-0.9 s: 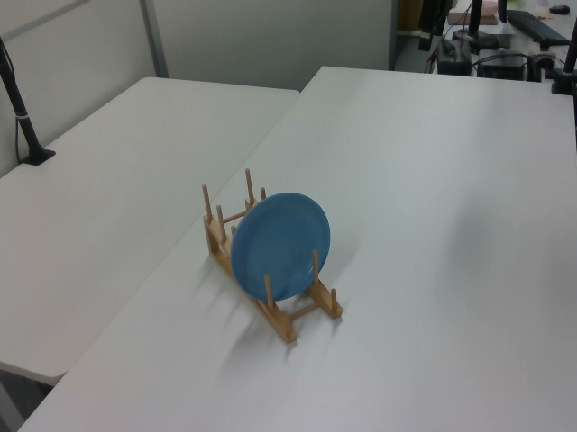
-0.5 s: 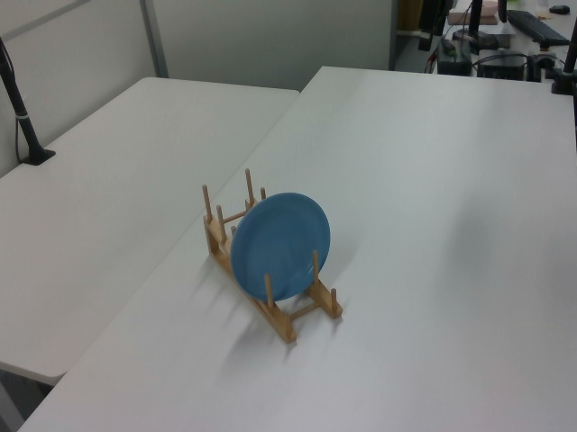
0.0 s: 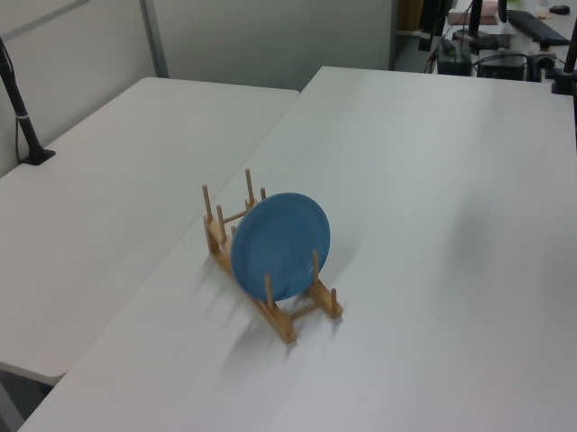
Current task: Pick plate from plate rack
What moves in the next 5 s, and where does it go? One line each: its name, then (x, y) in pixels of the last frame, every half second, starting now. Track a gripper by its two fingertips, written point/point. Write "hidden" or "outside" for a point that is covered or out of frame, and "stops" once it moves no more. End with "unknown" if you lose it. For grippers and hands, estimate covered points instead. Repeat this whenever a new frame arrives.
blue plate: (280, 247) (280, 247) (280, 247) (280, 247) (280, 247) (280, 247) (277, 245) (265, 221) (290, 170) (361, 116) (426, 100)
gripper: (436, 37)/(424, 51) (422, 49)/(424, 66) (383, 71)/(380, 92) (349, 137)/(333, 166) (327, 177)/(308, 210) (317, 197)/(308, 212) (312, 212)/(308, 218) (306, 206)/(305, 208) (322, 147)/(320, 149) (384, 89)/(384, 90) (441, 70)/(442, 70)

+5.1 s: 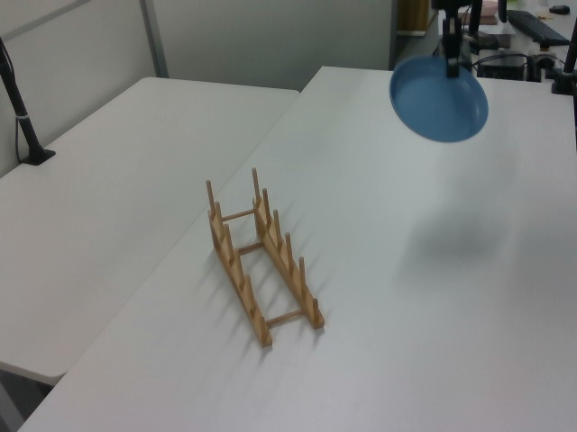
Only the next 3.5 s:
blue plate: (439, 99) (440, 144) (430, 168) (431, 175) (427, 180) stops
gripper: (450, 74)/(450, 75) (457, 123)/(457, 123) (448, 149)/(447, 149) (452, 143)/(443, 151) (453, 85)/(443, 94) (466, 40)/(451, 49) (444, 38)/(427, 48) (431, 35)/(414, 46)

